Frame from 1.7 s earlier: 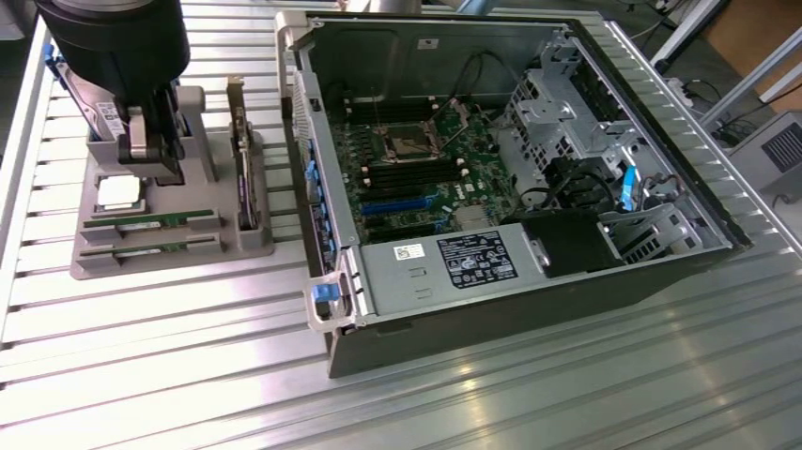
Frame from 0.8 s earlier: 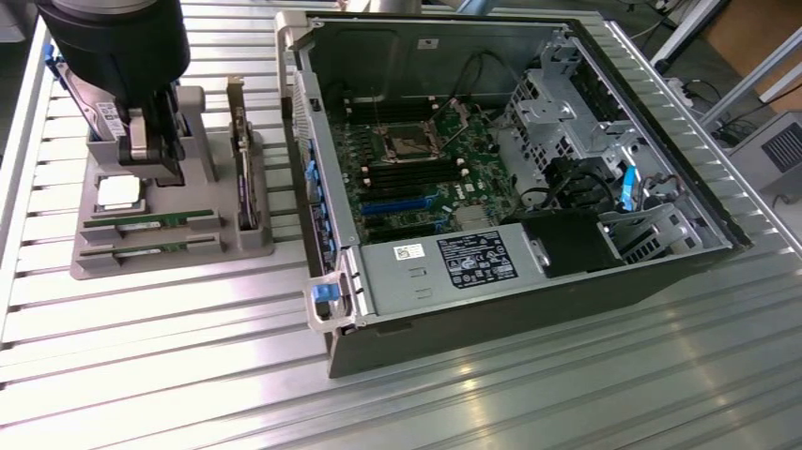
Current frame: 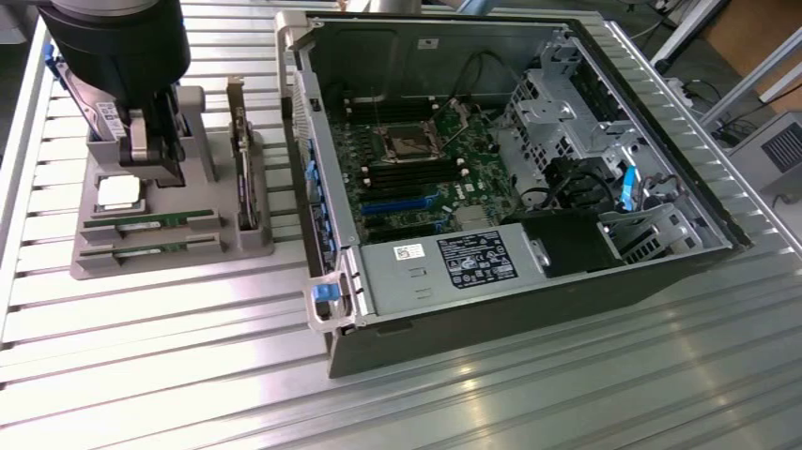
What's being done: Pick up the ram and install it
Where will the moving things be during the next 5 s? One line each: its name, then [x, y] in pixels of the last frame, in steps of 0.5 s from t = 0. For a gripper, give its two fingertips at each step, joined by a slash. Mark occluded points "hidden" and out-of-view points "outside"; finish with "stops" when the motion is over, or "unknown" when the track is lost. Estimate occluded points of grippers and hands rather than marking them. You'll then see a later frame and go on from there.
gripper: [113, 250]/[106, 271] [113, 251]/[106, 271] [114, 252]/[106, 272] [113, 253]/[106, 273] [112, 254]/[105, 274] [112, 254]/[105, 274] [112, 254]/[105, 274] [111, 256]/[104, 277] [99, 258]/[90, 279] [96, 264]/[87, 285] [102, 266]/[93, 287]

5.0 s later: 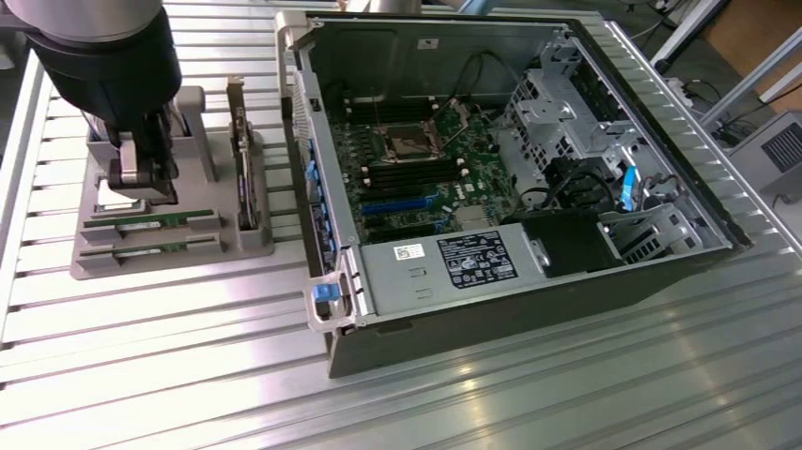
gripper: [102, 266]/[93, 287] [110, 267]/[102, 288] [114, 264]/[106, 284] [117, 266]/[110, 286] [118, 270]/[111, 290] [119, 271]/[111, 291] [119, 273]/[111, 293] [119, 274]/[112, 294] stops

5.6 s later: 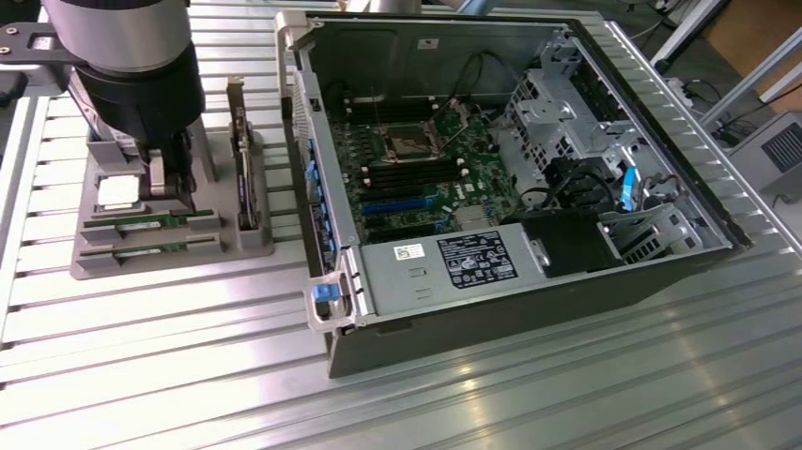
gripper: [121, 283]/[114, 303] [120, 284]/[113, 304] [116, 286]/[109, 306] [113, 288]/[105, 308] [114, 290]/[106, 310] [114, 293]/[107, 313] [113, 297]/[105, 317] [112, 300]/[104, 320] [111, 303]/[104, 323] stops

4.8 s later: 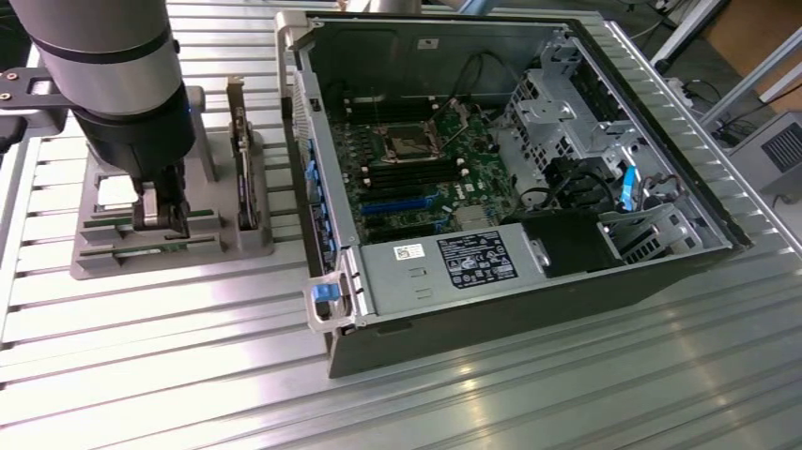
gripper: [112, 306]/[104, 327] [112, 310]/[105, 331] [113, 312]/[106, 333] [114, 314]/[107, 335] [115, 316]/[107, 337] [115, 319]/[108, 339] [110, 322]/[102, 342] [108, 323]/[100, 344] [105, 325]/[97, 346] stops

